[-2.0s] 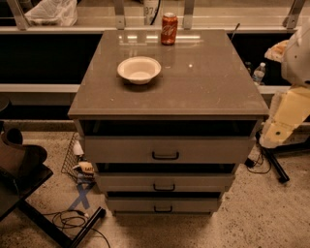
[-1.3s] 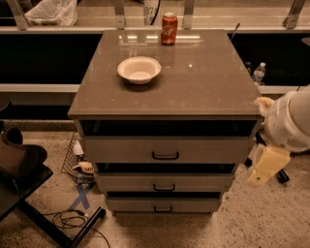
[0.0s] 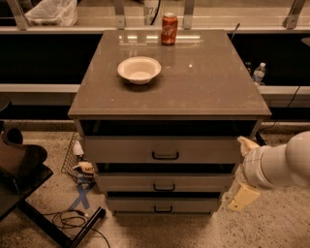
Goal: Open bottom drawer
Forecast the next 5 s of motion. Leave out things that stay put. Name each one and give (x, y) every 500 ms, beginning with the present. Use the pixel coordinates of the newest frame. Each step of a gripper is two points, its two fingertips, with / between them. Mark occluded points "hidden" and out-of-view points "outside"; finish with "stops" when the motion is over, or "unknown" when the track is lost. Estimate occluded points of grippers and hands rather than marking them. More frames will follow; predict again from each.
robot gripper with yellow fingers: (238, 139)/(230, 208) (233, 148)/(224, 213) (230, 159)/(225, 219) (228, 168)/(228, 226) (229, 176)/(232, 232) (227, 180)/(230, 235) (221, 192)/(226, 243) (216, 201)/(222, 246) (211, 205)/(217, 246) (203, 201)/(210, 246) (196, 196)/(202, 242)

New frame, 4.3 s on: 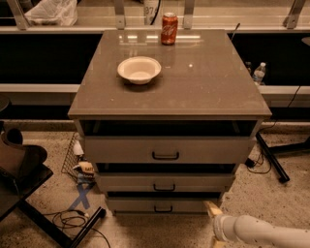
robot gripper with yellow fingers: (205, 202)/(212, 246) (198, 198)/(205, 244) (193, 193)/(201, 237) (190, 193)/(196, 235) (187, 193)/(192, 234) (186, 194)/(191, 233) (184, 196)/(187, 229) (183, 199)/(184, 218) (183, 201)/(184, 213) stops

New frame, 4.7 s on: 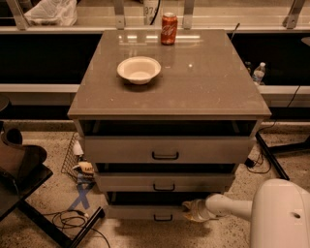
robot gripper with yellow fingers: (183, 203)/(184, 215) (183, 203)/(184, 215) (183, 203)/(184, 215) (183, 203)/(184, 215) (183, 203)/(184, 215) (183, 204)/(184, 221) (183, 199)/(187, 229) (186, 196)/(191, 237) (190, 203)/(194, 240) (193, 206)/(195, 233) (193, 207)/(194, 228)

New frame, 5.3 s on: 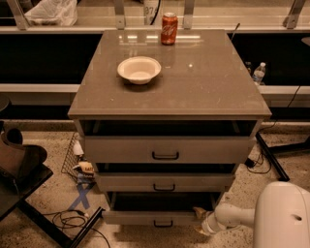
grey drawer with black handle: (163, 210) (163, 212) (163, 215) stops
robot gripper with yellow fingers: (193, 208)/(194, 228) (194, 213)/(195, 230) (194, 217)/(195, 232) (193, 217)/(195, 232) (193, 217)/(194, 232) (193, 213)/(197, 240) (193, 208)/(200, 246) (203, 223)/(211, 246) (213, 238)/(222, 246) (222, 246)/(230, 246) (211, 240)/(215, 246)

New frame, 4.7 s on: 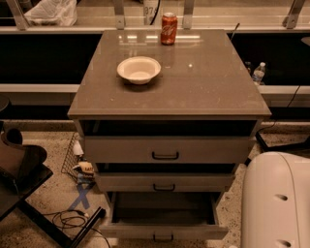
grey drawer with black handle: (163, 217) (163, 217) (163, 217) (163, 217) (163, 217) (163, 217) (163, 217) (163, 217) (163, 220) (163, 221) (163, 223)
robot gripper with yellow fingers: (225, 246)/(231, 246) (205, 236)/(208, 245) (197, 231)/(199, 242) (196, 230)/(199, 241) (197, 221)/(201, 245) (197, 213)/(202, 246) (196, 218)/(198, 246) (199, 225)/(200, 245) (204, 231)/(205, 244) (205, 235)/(206, 245) (206, 238)/(207, 246)

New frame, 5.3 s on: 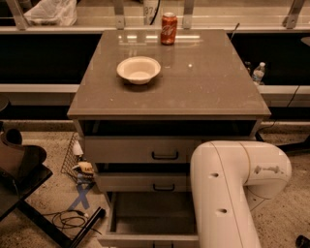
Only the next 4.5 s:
robot gripper with yellow fingers: (206, 232)/(208, 243) (203, 217)/(205, 227) (198, 206)/(199, 215) (189, 211)/(191, 219) (178, 216)/(180, 223) (176, 217)/(178, 224) (174, 218)/(177, 226) (180, 218)/(182, 225) (182, 221)/(184, 229) (181, 224)/(183, 231)

